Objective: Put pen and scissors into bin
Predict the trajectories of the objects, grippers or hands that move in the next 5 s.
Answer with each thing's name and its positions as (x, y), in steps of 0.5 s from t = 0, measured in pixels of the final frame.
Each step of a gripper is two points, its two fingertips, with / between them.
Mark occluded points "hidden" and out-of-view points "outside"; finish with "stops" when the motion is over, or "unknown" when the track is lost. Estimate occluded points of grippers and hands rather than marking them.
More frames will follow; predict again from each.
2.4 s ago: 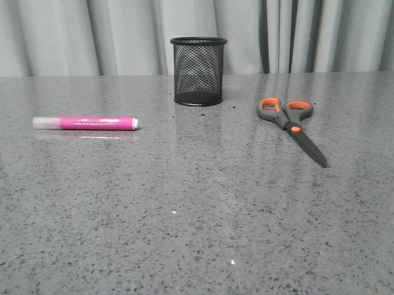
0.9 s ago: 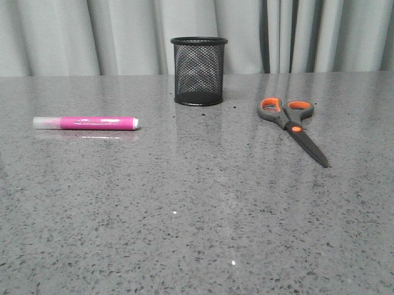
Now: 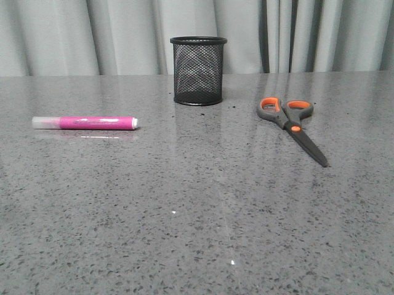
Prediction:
pink pen: (86, 124) (86, 124) (86, 124) (86, 124) (83, 124) (102, 98) (154, 32) (192, 9) (208, 24) (205, 53) (203, 60)
robot's left gripper: outside outside outside/(2, 55) (97, 96)/(94, 110) (110, 119)/(106, 132) (103, 122)/(102, 126) outside outside outside outside outside

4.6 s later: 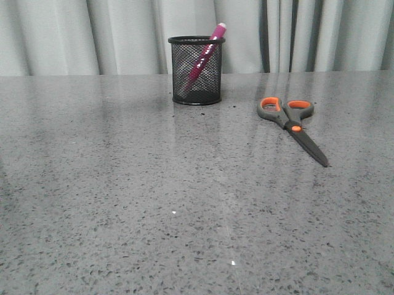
gray and orange scissors: (292, 124) (292, 124) (292, 124) (292, 124) (292, 124) (291, 124) (291, 124) (288, 107) (249, 57) (209, 7) (204, 18)
robot's right gripper: outside outside (390, 8)/outside (289, 33)/(327, 42) (286, 104)/(322, 103) (273, 125)/(307, 119) (271, 127)/(296, 122) (282, 94)/(297, 91) outside outside outside

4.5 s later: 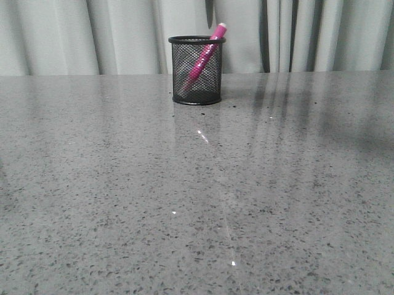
gray and orange scissors: (209, 7) (204, 18) (199, 28) (194, 37) (191, 40) stops
robot's right gripper: outside outside (193, 6)/(205, 8) (186, 24)/(198, 25) (179, 19)/(204, 21) outside outside outside stops

